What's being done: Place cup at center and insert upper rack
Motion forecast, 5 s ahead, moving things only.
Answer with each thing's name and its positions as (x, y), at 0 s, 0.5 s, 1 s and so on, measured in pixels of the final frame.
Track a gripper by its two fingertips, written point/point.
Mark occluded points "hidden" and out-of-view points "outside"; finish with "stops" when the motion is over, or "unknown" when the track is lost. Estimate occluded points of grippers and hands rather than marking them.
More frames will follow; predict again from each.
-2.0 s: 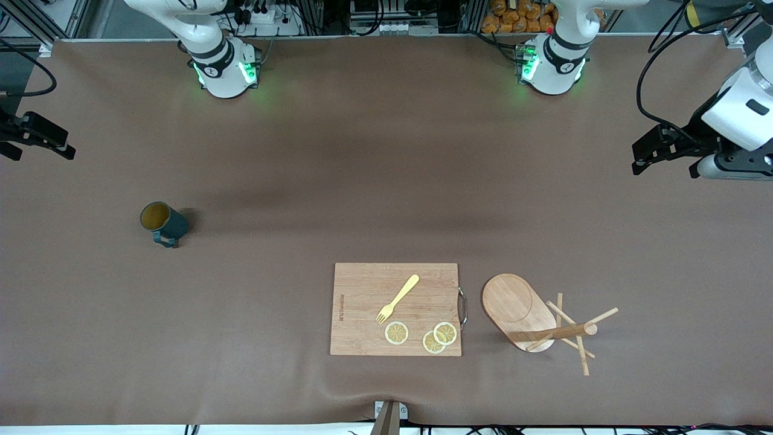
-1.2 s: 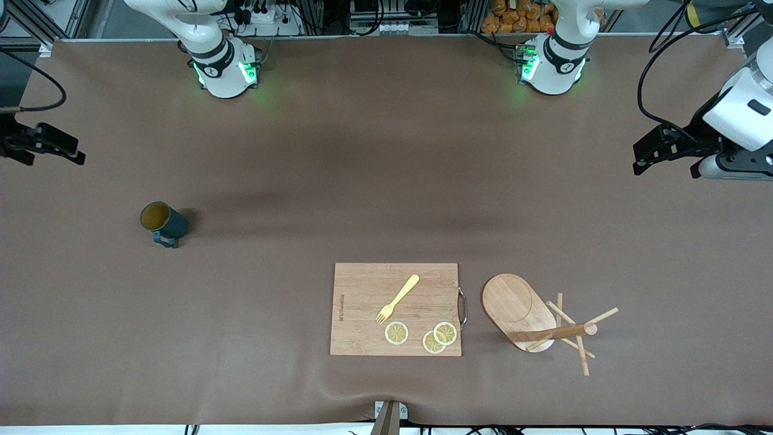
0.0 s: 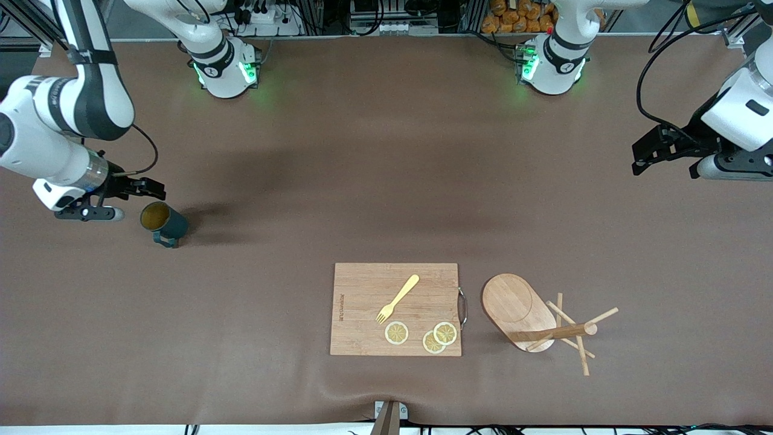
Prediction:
dark teal cup: (164, 224) (164, 224) (166, 224) (168, 224) (196, 217) (270, 193) (336, 179) (395, 170) (404, 168) stops
robot's right gripper: (127, 196)/(161, 196) (145, 206)/(177, 206) (165, 217)/(183, 217) (175, 216)/(177, 216) (196, 212)/(198, 212) (282, 192)/(283, 192) (364, 175)/(364, 177) (399, 178)/(400, 179) (409, 178)/(409, 179) (406, 172)/(410, 192) (407, 161)/(413, 192)

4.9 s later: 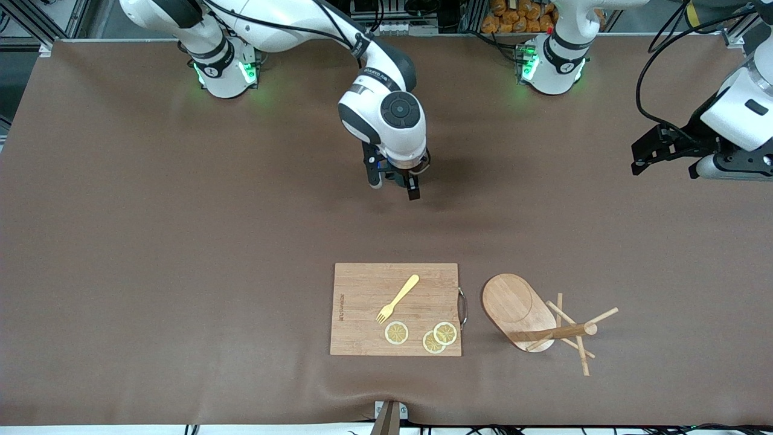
robot's left gripper: (635, 172)/(688, 175) (627, 172)/(680, 176) (539, 175)/(587, 180) (462, 157)/(506, 165) (392, 141)/(430, 143) (360, 135)/(391, 133) (356, 153)/(384, 145) (359, 174)/(386, 164) (358, 182)/(386, 173) (361, 187)/(388, 178) (372, 189)/(379, 187)
robot's right gripper: (406, 163)/(412, 193) (391, 166)/(401, 198) (342, 183)/(360, 215) (257, 187)/(286, 215) (183, 194)/(220, 213) (106, 189)/(151, 198) (54, 164)/(105, 168) (48, 152)/(97, 154) (39, 156)/(89, 158) stops

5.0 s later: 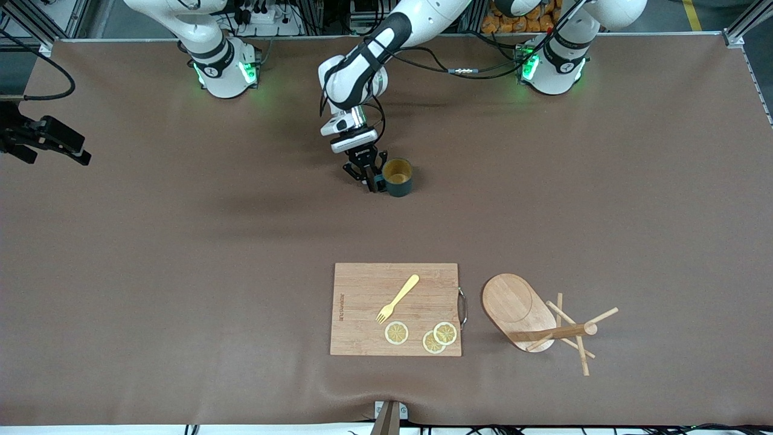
dark teal cup: (396, 178) (390, 180) (427, 204) (465, 229) (491, 259) (497, 286) (499, 298) (512, 303) (527, 307) (533, 307) (541, 305)
robot's left gripper: (371, 189)/(380, 186) (369, 192)/(372, 191) (383, 215)/(386, 214) (422, 241)/(425, 239) (461, 278)/(464, 276) (479, 316)/(480, 313) (486, 325)/(486, 322) (505, 333)/(505, 330) (529, 340)/(528, 337) (530, 339)/(530, 336) (533, 333)/(533, 330)

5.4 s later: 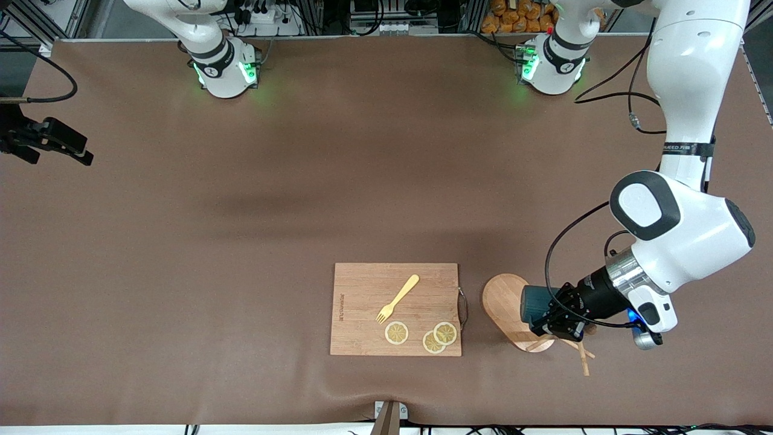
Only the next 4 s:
robot's left gripper: (535, 333)/(535, 330) (543, 335)/(543, 331) (551, 348)/(549, 319) (562, 341)/(560, 307) (577, 305)/(593, 276) (602, 221)/(643, 208) (619, 158)/(672, 157) (630, 134)/(684, 137) (637, 135)/(691, 137)

